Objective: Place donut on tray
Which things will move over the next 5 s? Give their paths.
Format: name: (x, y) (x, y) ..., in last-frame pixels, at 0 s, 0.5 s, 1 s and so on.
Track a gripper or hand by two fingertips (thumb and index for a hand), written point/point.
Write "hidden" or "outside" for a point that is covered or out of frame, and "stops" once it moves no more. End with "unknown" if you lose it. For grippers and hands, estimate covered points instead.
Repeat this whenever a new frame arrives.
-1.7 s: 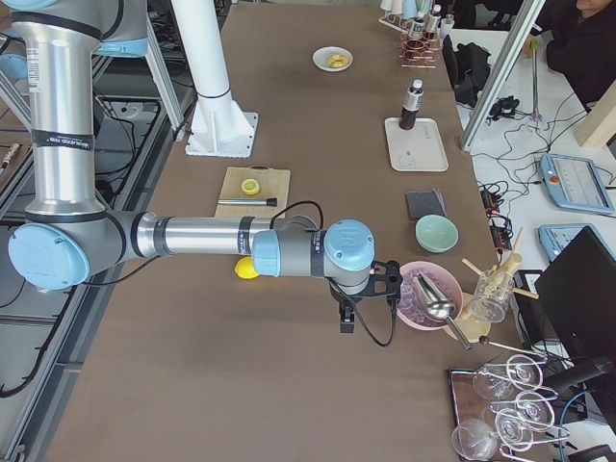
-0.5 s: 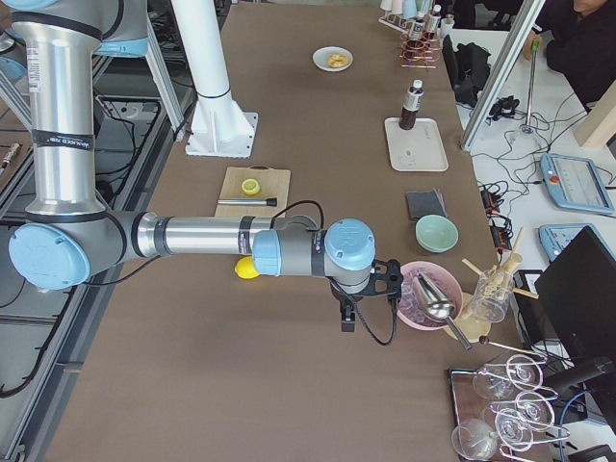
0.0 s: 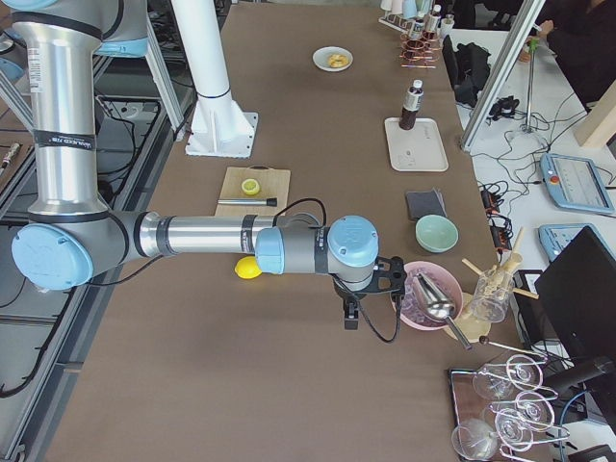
hand on the left: (529, 52)/(526, 61) (529, 52)/(525, 61) (529, 51)/(525, 60) (531, 44)/(527, 52) (533, 38)/(529, 44) (533, 37)/(529, 44) (531, 45)/(527, 53) stops
robot's left gripper: outside outside outside outside outside outside outside outside (345, 19)/(344, 25) (338, 25)/(337, 31) (337, 33)/(335, 40)
robot's right gripper: (352, 284)/(351, 319) (351, 284)/(351, 319) (350, 285)/(349, 320) (350, 284)/(349, 319) (349, 283)/(349, 319) (349, 283)/(349, 319) (350, 283)/(349, 319) (350, 283)/(350, 319) (350, 282)/(350, 318) (367, 254)/(368, 287) (379, 217)/(383, 245)

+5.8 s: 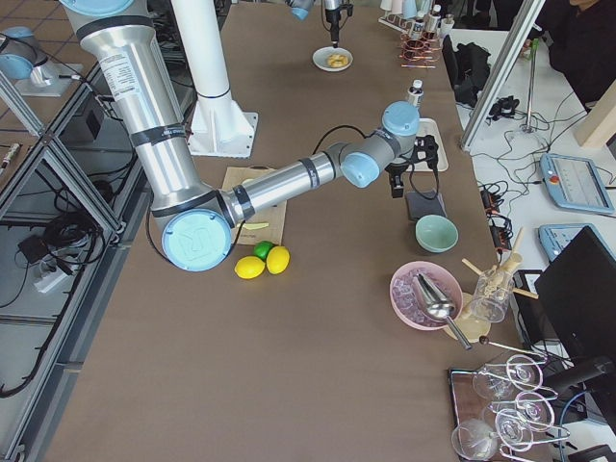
white plate: (332, 59) (335, 58) (337, 58) (340, 58) (343, 66) (346, 75) (347, 83) (344, 91) (342, 99) stops
golden donut: (337, 61) (339, 61) (342, 61) (345, 61) hidden hidden hidden hidden (352, 106) stops
robot's left gripper: (336, 42)/(334, 48) (334, 50)/(332, 54) (333, 55)/(333, 55) (340, 47)/(340, 47) (348, 47)/(348, 47) (345, 66)/(345, 66) (343, 77)/(343, 77) (341, 84)/(341, 84) (336, 89)/(337, 90) stops
robot's right gripper: (391, 168)/(395, 194) (396, 162)/(400, 187) (396, 154)/(399, 180) (394, 140)/(396, 166) (384, 127)/(384, 153) (371, 114)/(368, 140) (356, 107)/(353, 132) (346, 108)/(344, 132) (344, 108)/(341, 132) (342, 111)/(340, 128) (340, 119)/(339, 121)

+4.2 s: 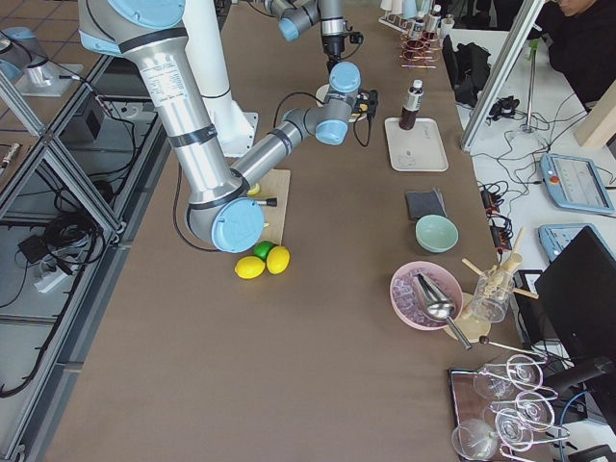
white plate: (341, 102) (340, 103) (339, 103) (338, 103) (340, 103) (344, 106) (351, 114) (359, 125) (367, 136) (389, 136) (410, 135)
golden donut: (352, 106) (351, 107) (349, 108) (348, 108) (348, 108) (352, 111) (358, 119) (367, 130) (375, 141) (396, 141) (417, 141)
robot's left gripper: (335, 90)/(336, 91) (334, 93)/(334, 93) (333, 93)/(334, 93) (333, 93)/(334, 93) (332, 91)/(336, 93) (330, 89)/(337, 92) (330, 87)/(336, 90) (330, 86)/(337, 89) (335, 73)/(342, 75) (346, 46)/(351, 50) (350, 24)/(351, 30)
robot's right gripper: (344, 108)/(341, 131) (341, 113)/(339, 127) (339, 120)/(339, 122) (338, 121)/(338, 122) (339, 122)/(339, 124) (342, 128)/(342, 129) (341, 135)/(341, 136) (347, 147)/(347, 148) (362, 154)/(362, 155) (385, 148)/(385, 149) (408, 143)/(407, 144)

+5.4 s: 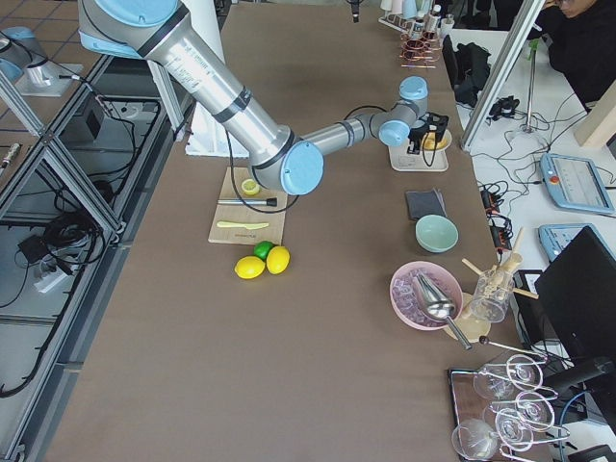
white plate: (426, 134) (422, 138) (418, 143) stops
golden donut: (432, 141) (428, 144) (423, 148) stops
robot's left gripper: (356, 15)/(355, 23) (360, 9)/(358, 16) (359, 3)/(357, 11) outside outside outside outside outside outside outside outside
robot's right gripper: (417, 152)/(416, 153) (414, 154)/(413, 155) (415, 148)/(414, 152) (422, 135)/(417, 154) (414, 157)/(412, 178) (380, 202)/(386, 226) (353, 248)/(360, 277) (332, 271)/(334, 305) (330, 276)/(330, 310) (330, 281)/(330, 316) (330, 282)/(329, 317)

